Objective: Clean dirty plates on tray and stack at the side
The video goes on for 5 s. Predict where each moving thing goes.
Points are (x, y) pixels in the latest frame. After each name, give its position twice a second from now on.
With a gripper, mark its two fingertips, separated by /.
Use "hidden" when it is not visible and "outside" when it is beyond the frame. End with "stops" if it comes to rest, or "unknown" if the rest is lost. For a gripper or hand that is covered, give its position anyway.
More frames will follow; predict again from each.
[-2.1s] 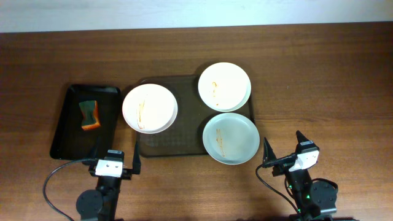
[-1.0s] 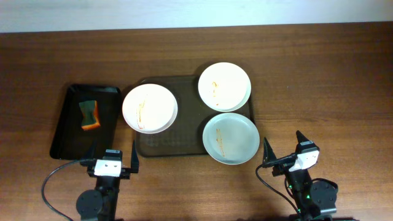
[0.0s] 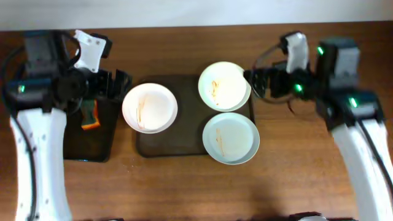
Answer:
orange and green sponge: (90, 115) (90, 115) (90, 115) (91, 116) (113, 106) (153, 104) (161, 112) (155, 109) (155, 115) (157, 119) (145, 101)
pale pink plate: (150, 109) (150, 109) (155, 115) (166, 115) stops
robot's left gripper: (98, 74)/(131, 84) (75, 77)/(106, 70) (63, 94)/(91, 84) (87, 112)/(101, 108) (96, 103)/(96, 103) (153, 102)/(153, 102) (153, 107)/(153, 107) (164, 102)/(164, 102) (170, 111)/(170, 111) (166, 119)/(166, 119) (152, 114)/(152, 114)
robot's right gripper: (242, 80)/(267, 66) (170, 98)/(183, 94) (179, 113)/(179, 113) (191, 114)/(191, 114) stops

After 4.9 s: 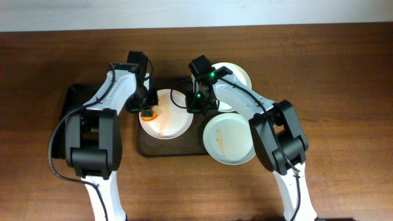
orange and green sponge: (149, 110) (127, 66) (108, 67) (112, 71) (117, 73) (122, 75) (123, 75) (123, 75) (156, 100) (157, 81) (124, 65)
pale pink plate: (166, 114) (168, 114) (180, 74) (172, 107) (171, 117) (174, 116) (175, 115) (168, 107) (170, 101) (171, 97) (178, 105)
robot's left gripper: (149, 107)/(149, 107) (129, 63)/(129, 63) (105, 64)/(105, 64) (112, 67)/(112, 67) (114, 69)/(114, 69) (124, 73)/(124, 73) (124, 73)/(124, 73) (124, 73)/(124, 73) (167, 104)/(167, 104) (154, 79)/(154, 79) (118, 59)/(118, 59)
robot's right gripper: (189, 112)/(189, 112) (189, 112)/(190, 112) (193, 83)/(193, 83) (197, 106)/(197, 106) (178, 107)/(184, 103) (179, 106)/(189, 99) (183, 101)/(189, 95) (189, 105)/(189, 105) (194, 104)/(195, 104) (192, 105)/(192, 105) (197, 111)/(197, 111)

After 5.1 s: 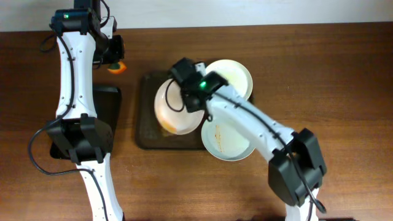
orange and green sponge: (117, 63) (117, 63) (118, 63) (119, 64) (120, 64) (120, 64) (132, 77) (154, 87) (163, 97) (158, 105) (161, 101)
pale pink plate: (179, 107) (168, 114) (214, 112) (260, 110) (288, 109) stops
light blue plate: (229, 135) (229, 135) (229, 135) (229, 135) (212, 131) (169, 121) (179, 111) (178, 109) (171, 112) (164, 121) (170, 117)
robot's left gripper: (118, 59)/(118, 59) (118, 59)/(118, 59) (118, 59)/(118, 59) (121, 63)/(121, 63) (121, 61)/(121, 61) (121, 62)/(121, 62) (131, 74)/(131, 74) (165, 97)/(165, 97) (161, 101)/(161, 101) (157, 99)/(157, 99) (162, 99)/(162, 99)
robot's right gripper: (199, 101)/(199, 100) (187, 100)/(188, 100) (311, 114)/(312, 114) (245, 126)/(256, 128) (239, 137)/(239, 137) (192, 123)/(205, 125) (199, 123)/(200, 123) (203, 113)/(203, 113) (202, 112)/(203, 112) (186, 104)/(197, 105) (193, 120)/(193, 120)

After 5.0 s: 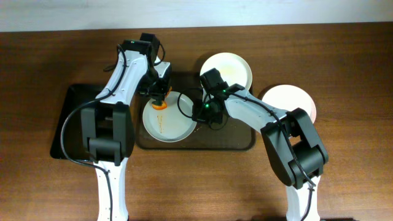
orange and green sponge: (161, 99) (160, 119) (155, 123) (156, 122) (161, 128) hidden (153, 74) (150, 70) (147, 66) stops
light blue plate: (170, 117) (170, 116) (169, 117) (168, 117) (167, 114) (166, 111) (174, 112) (189, 107) (204, 101) (233, 102) (266, 105)
robot's left gripper: (163, 96)/(163, 96) (164, 117)/(164, 117) (158, 98)/(158, 98) (172, 126)/(172, 126) (142, 123)/(142, 123) (158, 95)/(158, 95) (148, 59)/(149, 59) stops
robot's right gripper: (193, 120)/(193, 120) (193, 118)/(193, 118) (193, 118)/(193, 118) (192, 119)/(192, 119) (189, 121)/(189, 121) (190, 117)/(190, 117) (188, 110)/(197, 109) (213, 103)/(213, 103) (207, 105)/(207, 105) (316, 117)/(317, 117) (235, 83)/(245, 87)

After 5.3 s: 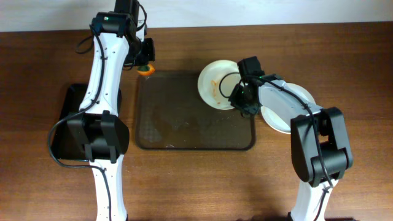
orange and green sponge: (146, 65) (145, 67) (149, 79) (160, 100) (172, 123) (161, 111) (172, 96) (167, 117) (158, 108) (149, 66) (141, 70)
cream plate: (223, 85) (200, 106) (187, 113) (182, 113) (179, 110) (176, 107) (177, 108) (176, 110) (177, 110) (176, 109) (190, 112)
robot's left gripper: (146, 61)/(146, 61) (146, 62)/(146, 62) (147, 66)/(147, 66) (162, 93)/(162, 93) (173, 123)/(173, 123) (157, 98)/(157, 98) (181, 104)/(181, 104) (168, 116)/(168, 116) (157, 107)/(157, 107) (152, 66)/(152, 66) (137, 69)/(137, 69)
robot's right gripper: (231, 103)/(237, 105) (207, 113)/(222, 113) (209, 110)/(213, 110) (200, 109)/(200, 109) (200, 109)/(200, 110) (199, 108)/(199, 108) (199, 110)/(200, 110) (199, 111)/(200, 111) (199, 111)/(200, 111) (193, 107)/(200, 107) (215, 107)/(215, 107)

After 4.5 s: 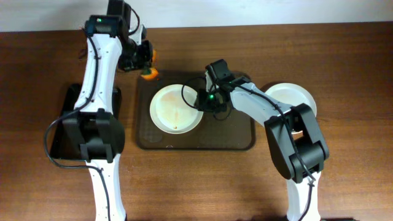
orange and green sponge: (149, 66) (141, 70) (138, 72) (138, 71) (138, 71) (147, 81) (162, 95) (169, 91) (168, 80) (162, 64) (158, 55)
cream plate: (176, 109) (190, 112) (200, 93) (190, 114) (189, 109) (189, 105) (188, 102) (187, 99) (189, 102) (194, 107) (222, 98)
robot's left gripper: (152, 66)/(152, 66) (137, 69)/(137, 69) (137, 69)/(137, 69) (137, 68)/(137, 68) (138, 68)/(138, 68) (141, 70)/(141, 70) (163, 92)/(163, 92) (181, 105)/(181, 105) (167, 104)/(167, 104) (161, 53)/(161, 53) (159, 54)/(159, 54)
robot's right gripper: (193, 107)/(200, 107) (215, 107)/(215, 107) (219, 88)/(219, 88) (205, 122)/(212, 121) (202, 106)/(203, 106) (205, 107)/(215, 108) (209, 106)/(210, 106) (209, 106)/(209, 106) (206, 106)/(206, 106) (205, 107)/(205, 107) (280, 107)/(281, 107)

